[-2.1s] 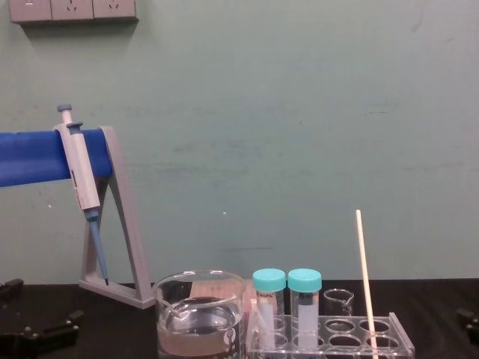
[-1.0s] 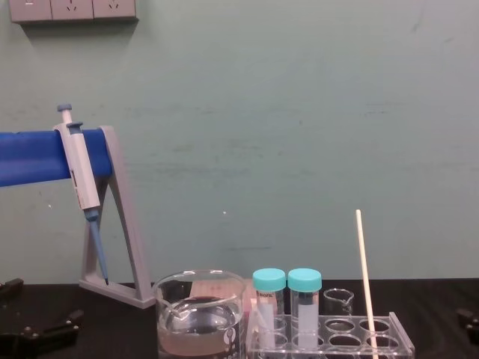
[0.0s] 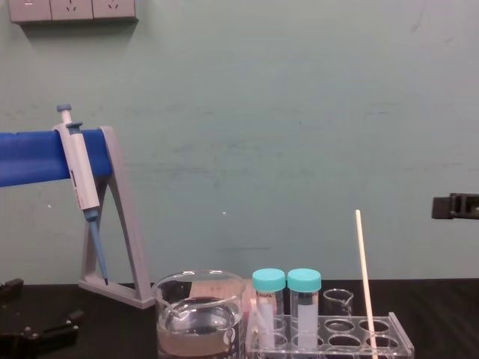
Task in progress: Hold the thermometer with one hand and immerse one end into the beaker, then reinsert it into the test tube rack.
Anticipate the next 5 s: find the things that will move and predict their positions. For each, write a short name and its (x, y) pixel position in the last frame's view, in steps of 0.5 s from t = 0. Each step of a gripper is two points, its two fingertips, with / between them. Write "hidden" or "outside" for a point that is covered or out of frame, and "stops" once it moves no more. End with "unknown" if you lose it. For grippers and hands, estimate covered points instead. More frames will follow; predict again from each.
thin wooden stick (thermometer): (368, 295) (368, 295) (368, 295) (368, 295) (368, 295) (367, 295) (364, 294) (367, 287) (367, 257) (324, 181) (281, 105)
right gripper: (436, 209)/(478, 233) (391, 227)/(432, 254) (347, 241)/(388, 263) (325, 248)/(368, 266) (322, 249)/(353, 264) (332, 252)/(349, 260) (343, 253)/(348, 256) (347, 246)/(351, 248) (348, 215)/(352, 217) (306, 133)/(310, 135) (264, 51)/(269, 54)

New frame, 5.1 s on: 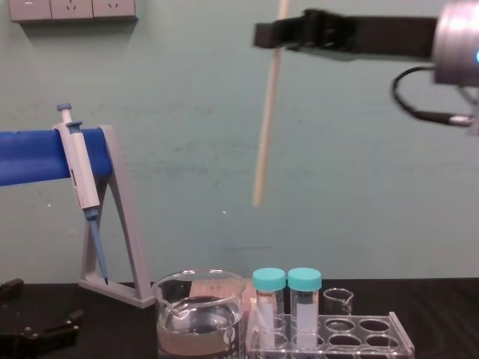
thin wooden stick (thermometer): (272, 90) (211, 160) (200, 213) (202, 236) (202, 247) (202, 256) stops
right gripper: (256, 34)/(260, 37) (192, 115)/(196, 115) (181, 169)/(185, 168) (182, 191)/(186, 189) (182, 202)/(186, 200) (182, 211)/(186, 209) stops

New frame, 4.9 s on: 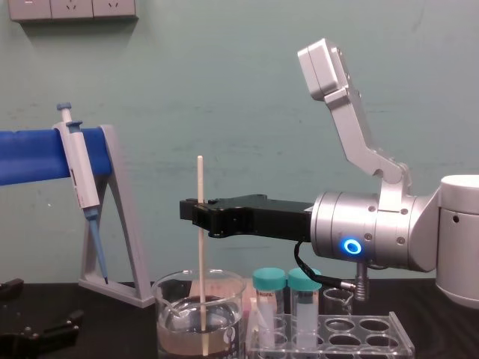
thin wooden stick (thermometer): (203, 256) (203, 256) (203, 256) (203, 256) (203, 256) (203, 256) (203, 252) (218, 217) (285, 128) (346, 104) (377, 169)
right gripper: (182, 210)/(186, 208) (182, 210)/(186, 208) (182, 210)/(186, 208) (182, 210)/(186, 208) (182, 210)/(186, 208) (182, 210)/(186, 208) (182, 206)/(186, 204) (198, 173)/(202, 171) (265, 84)/(270, 84) (327, 61)/(332, 61) (358, 128)/(364, 127)

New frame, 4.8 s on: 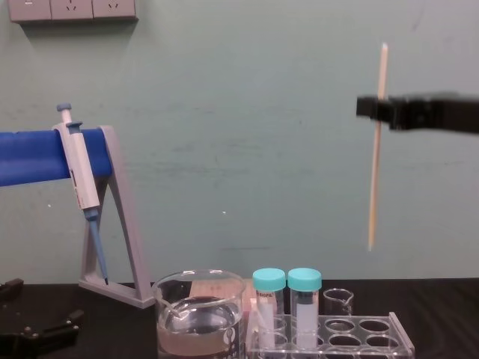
thin wooden stick (thermometer): (377, 147) (376, 201) (369, 200) (378, 207) (380, 231) (376, 250) (373, 269) (373, 278) (373, 284) (360, 293) (357, 295)
right gripper: (358, 107)/(364, 105) (358, 160)/(364, 159) (352, 159)/(358, 157) (361, 164)/(367, 162) (362, 188)/(368, 186) (359, 207)/(365, 205) (356, 227)/(362, 224) (357, 237)/(363, 235) (353, 243)/(370, 240) (346, 244)/(380, 239) (370, 230)/(419, 223)

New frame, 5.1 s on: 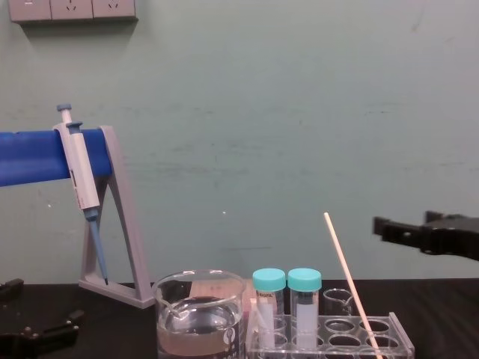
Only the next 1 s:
right gripper: (376, 226)/(429, 219) (412, 269)/(474, 264) (407, 281)/(470, 277)

